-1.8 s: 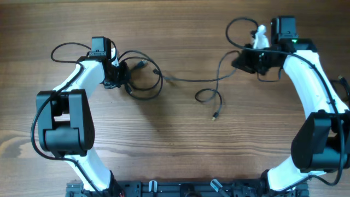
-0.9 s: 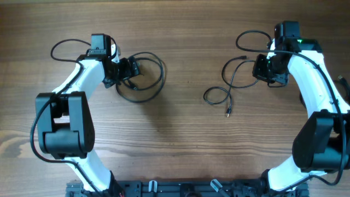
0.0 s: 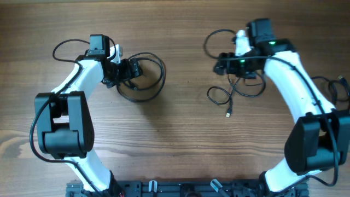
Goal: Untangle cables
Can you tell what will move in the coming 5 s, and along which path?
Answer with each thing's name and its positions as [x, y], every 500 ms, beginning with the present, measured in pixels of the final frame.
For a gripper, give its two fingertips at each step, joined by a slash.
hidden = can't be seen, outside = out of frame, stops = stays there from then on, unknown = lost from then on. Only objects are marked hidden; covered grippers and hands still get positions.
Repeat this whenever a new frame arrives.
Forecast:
thick coiled black cable: [142, 77] [142, 77] [142, 77] [146, 77] [152, 76] [161, 75] [176, 74] [184, 74] [188, 74] stops
thin black USB cable: [236, 88] [234, 89] [275, 84] [276, 82] [276, 82] [276, 82] [276, 82] [278, 82] [281, 82] [290, 83] [290, 83]
robot's left gripper: [122, 79]/[142, 72] [120, 79]/[141, 72] [120, 79]/[141, 72] [142, 77]/[163, 74] [117, 71]/[140, 65] stops
robot's right gripper: [213, 69]/[234, 72] [196, 85]/[217, 87] [245, 86]/[268, 94] [203, 71]/[223, 76] [156, 70]/[174, 68] [150, 79]/[172, 75] [176, 65]/[198, 68] [190, 69]/[211, 74] [247, 78]/[271, 87] [259, 73]/[278, 88] [195, 72]/[212, 80]

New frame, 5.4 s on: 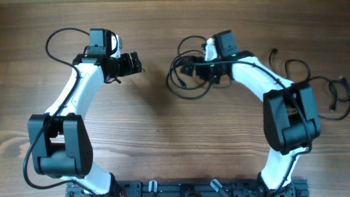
thick coiled black cable: [189, 74] [210, 79] [230, 82] stops
robot's right gripper: [182, 71]/[200, 77] [209, 71]/[229, 80] [227, 73]/[248, 84] [223, 78]/[246, 84] [222, 58]/[244, 62] [221, 57]/[244, 60] [222, 55]/[244, 59] [244, 27]/[275, 26] [267, 53]/[304, 47] [253, 97]/[285, 97] [254, 99]/[287, 98]

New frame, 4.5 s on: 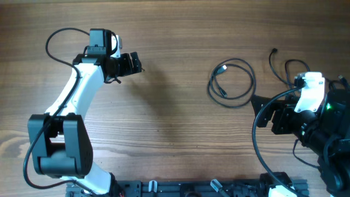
robot's left gripper: [117, 71]/[140, 65] [117, 71]/[140, 65] [117, 71]/[140, 65] [117, 71]/[140, 65] [117, 71]/[140, 65] [117, 71]/[140, 65] [117, 71]/[140, 65] [117, 71]/[140, 65] [117, 71]/[140, 65] [117, 71]/[140, 65] [128, 57]/[155, 56]
robot's right gripper: [253, 97]/[285, 97] [254, 99]/[287, 98] [265, 98]/[300, 96] [257, 104]/[297, 91] [238, 105]/[269, 94] [235, 108]/[265, 97] stops

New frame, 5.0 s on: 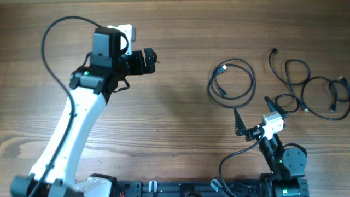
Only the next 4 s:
robot's left gripper: [128, 57]/[155, 56] [110, 54]/[142, 57] [116, 111]/[143, 113] [108, 102]/[137, 111] [100, 95]/[130, 105] [101, 104]/[127, 105] stops

